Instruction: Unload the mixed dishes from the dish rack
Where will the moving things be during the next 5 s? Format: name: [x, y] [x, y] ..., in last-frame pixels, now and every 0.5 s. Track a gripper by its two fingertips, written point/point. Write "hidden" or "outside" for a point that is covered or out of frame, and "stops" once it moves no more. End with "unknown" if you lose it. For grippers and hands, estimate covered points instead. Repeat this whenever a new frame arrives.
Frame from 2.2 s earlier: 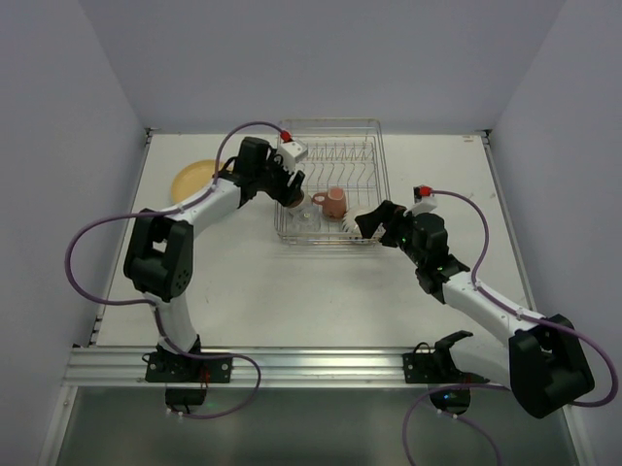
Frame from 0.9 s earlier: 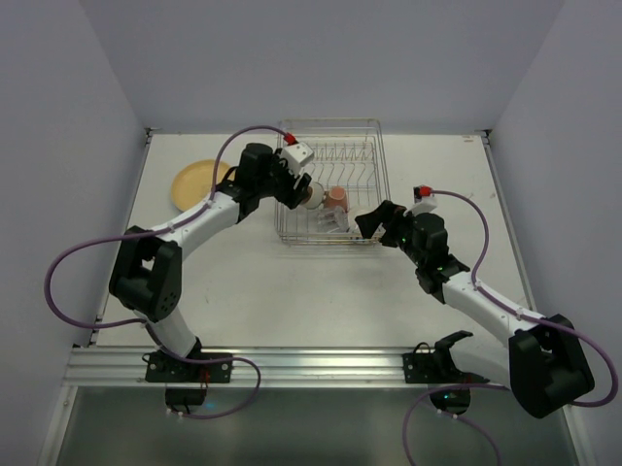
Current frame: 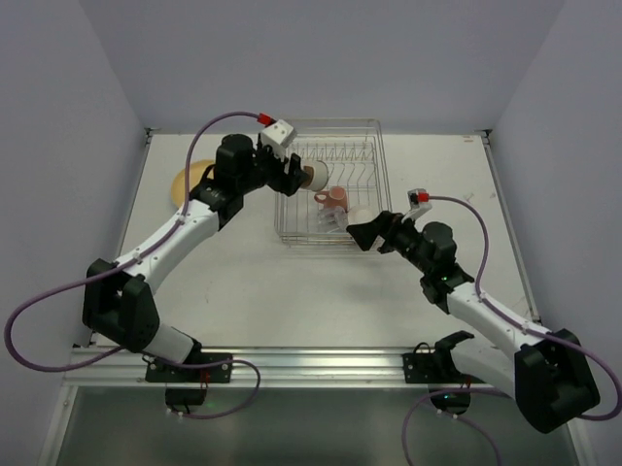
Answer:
white cup with brown base: [313, 176] [329, 196] [336, 203] [337, 205] [337, 207] [358, 188] [413, 179] [424, 180] [420, 174] [417, 173] [411, 172]
robot's left gripper: [291, 162]/[309, 175] [307, 176]/[320, 191] [317, 183]/[326, 197] [318, 187]/[324, 201] [311, 186]/[321, 206] [279, 175]/[301, 193] [268, 183]/[294, 197] stops
robot's right gripper: [348, 226]/[368, 225] [346, 236]/[358, 221] [337, 225]/[344, 215] [341, 217]/[341, 217] [342, 219]/[342, 219] [358, 195]/[358, 195] [408, 178]/[408, 178] [416, 173]/[416, 173] [413, 165]/[413, 165] [409, 166]/[409, 166] [399, 162]/[413, 168]

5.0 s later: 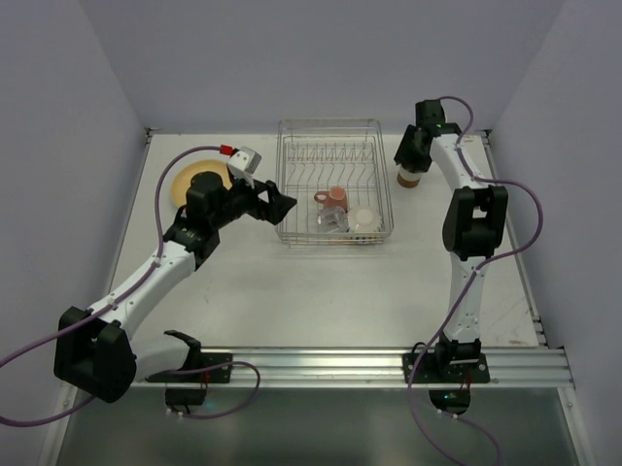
pink mug: [333, 201] [333, 201] [333, 201] [333, 201] [333, 201] [333, 201] [333, 201] [333, 200] [335, 196] [344, 180] [339, 181]
robot's right gripper: [399, 162]/[413, 168] [402, 149]/[420, 158] [363, 166]/[389, 169] [344, 185]/[370, 180] [328, 200]/[351, 190] [327, 202]/[350, 191] [324, 201]/[345, 191] [326, 199]/[342, 191] [325, 196]/[342, 190] [335, 175]/[353, 173] [340, 169]/[357, 168]

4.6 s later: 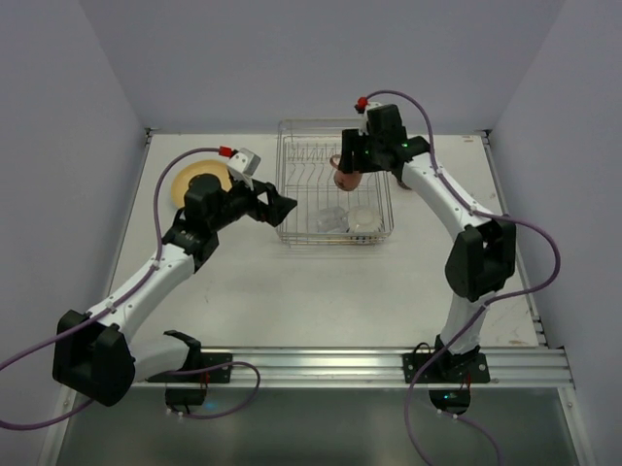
pink mug: [347, 175] [336, 183] [333, 197] [332, 199] [330, 202] [329, 204] [329, 207] [331, 217] [323, 211] [296, 197] [246, 193]
robot's left gripper: [271, 187]/[296, 201] [278, 194]/[300, 209] [301, 202]/[310, 218] [314, 206]/[314, 222] [318, 211]/[317, 222] [320, 218]/[320, 221] [319, 221]/[319, 221] [319, 224]/[319, 224] [311, 219]/[311, 219] [295, 203]/[295, 203] [248, 198]/[248, 198]
robot's right gripper: [340, 166]/[359, 164] [338, 177]/[353, 174] [336, 195]/[347, 187] [335, 198]/[343, 186] [333, 201]/[340, 190] [333, 204]/[339, 193] [332, 206]/[338, 196] [329, 206]/[339, 191] [338, 202]/[354, 187] [352, 194]/[373, 182] [352, 196]/[373, 184]

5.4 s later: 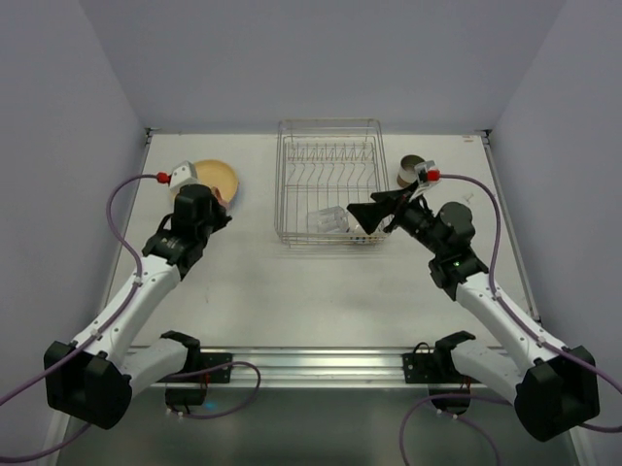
pink mug: [214, 200] hidden [170, 228] [168, 232] [172, 227] [175, 226] [175, 226] hidden hidden hidden hidden
robot's left gripper: [222, 209]/[223, 209] [187, 214]/[188, 213] [173, 220]/[174, 220] [173, 223]/[174, 222] [172, 220]/[176, 214] [168, 219]/[182, 199] [169, 217]/[190, 191] [205, 204]/[233, 188] [219, 201]/[246, 188] [226, 196]/[253, 186] [228, 196]/[255, 186]
robot's right gripper: [350, 204]/[370, 194] [346, 213]/[366, 206] [346, 212]/[367, 205] [346, 212]/[367, 205] [346, 212]/[367, 206] [346, 213]/[366, 207] [340, 209]/[362, 205] [333, 212]/[353, 210] [325, 211]/[348, 211] stops

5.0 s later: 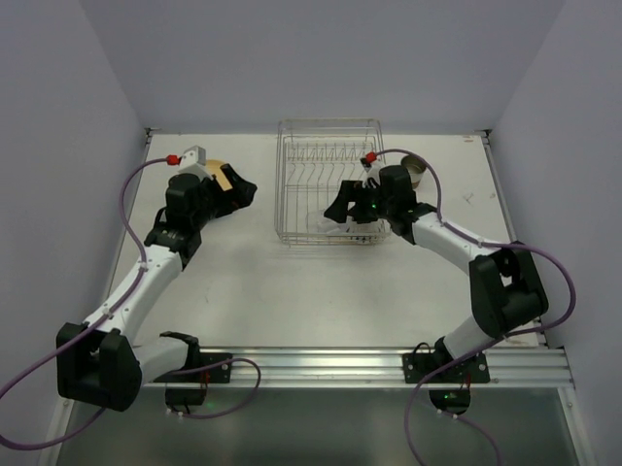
robot's right gripper: [326, 213]/[346, 212] [328, 212]/[342, 211] [310, 224]/[322, 220] [308, 221]/[326, 214] [306, 219]/[333, 213] [296, 215]/[326, 208] [300, 216]/[331, 208] [297, 218]/[328, 210] [297, 218]/[328, 210] [300, 221]/[329, 215] [303, 220]/[325, 215]

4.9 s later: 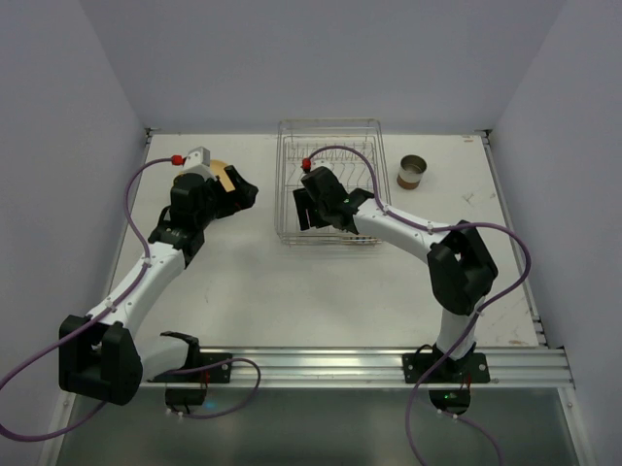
clear glass mug: [320, 217] [320, 216] [325, 208] [327, 190] [319, 191] [324, 195] [320, 202] [313, 203] [307, 203] [303, 207] [282, 183]
robot's left gripper: [228, 198]/[256, 189] [228, 198]/[256, 189] [235, 199]/[262, 191] [231, 192]/[259, 186] [264, 187]/[282, 196] [282, 194]/[285, 211] [287, 199]/[284, 215] [290, 203]/[286, 214] [287, 211]/[287, 211] [285, 215]/[285, 215] [278, 186]/[278, 186]
robot's right gripper: [303, 220]/[325, 215] [305, 218]/[327, 213] [313, 207]/[335, 203] [322, 182]/[345, 180] [319, 198]/[337, 190] [325, 206]/[339, 193] [322, 213]/[334, 198] [317, 215]/[328, 199] [314, 219]/[324, 203] [313, 228]/[328, 206] [320, 238]/[339, 219]

